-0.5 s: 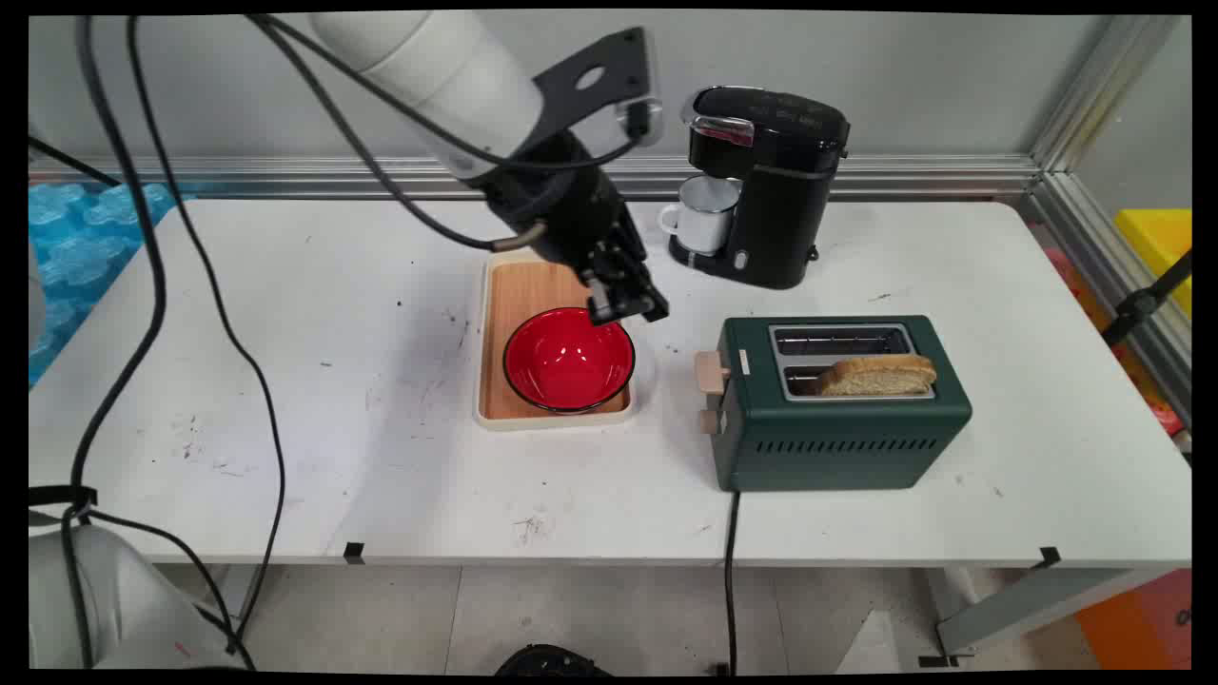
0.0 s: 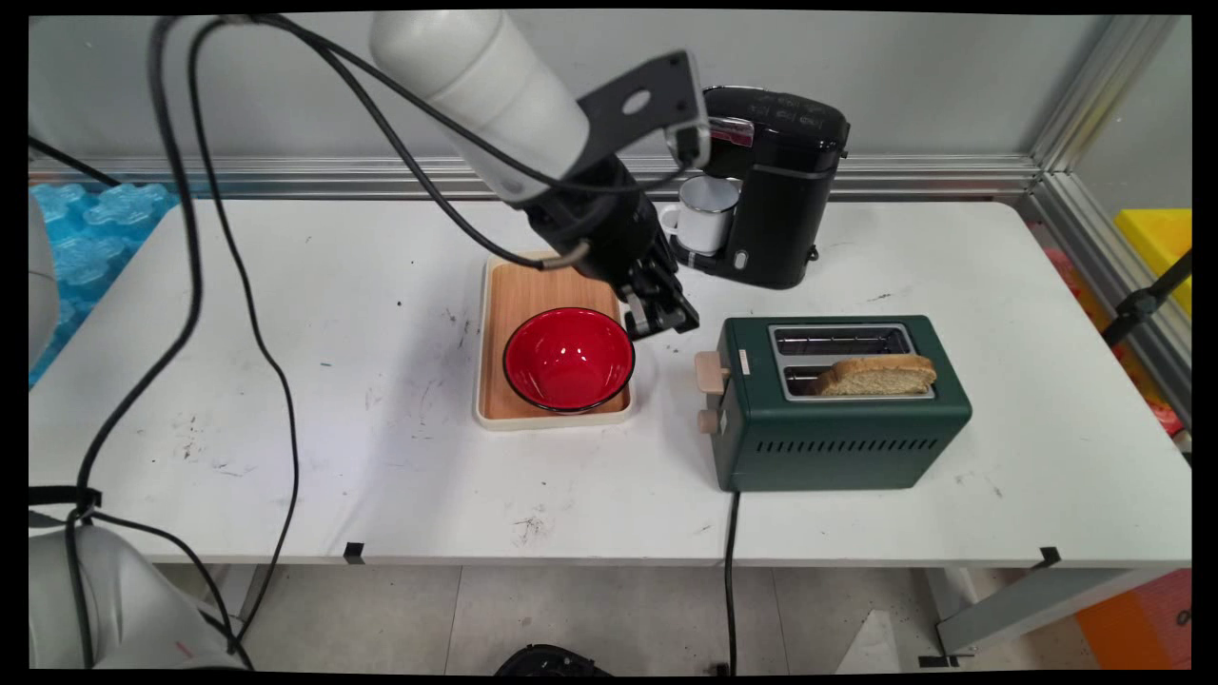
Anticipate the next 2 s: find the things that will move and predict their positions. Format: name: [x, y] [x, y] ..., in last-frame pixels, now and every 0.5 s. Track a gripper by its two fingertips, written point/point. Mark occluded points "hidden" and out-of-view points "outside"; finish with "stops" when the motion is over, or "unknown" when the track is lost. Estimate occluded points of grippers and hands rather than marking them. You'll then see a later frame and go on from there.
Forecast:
black robot gripper: [683, 329]/[695, 323] [699, 349]/[710, 342] [704, 363]/[714, 356] [707, 376]/[717, 369] [708, 386]/[718, 379]

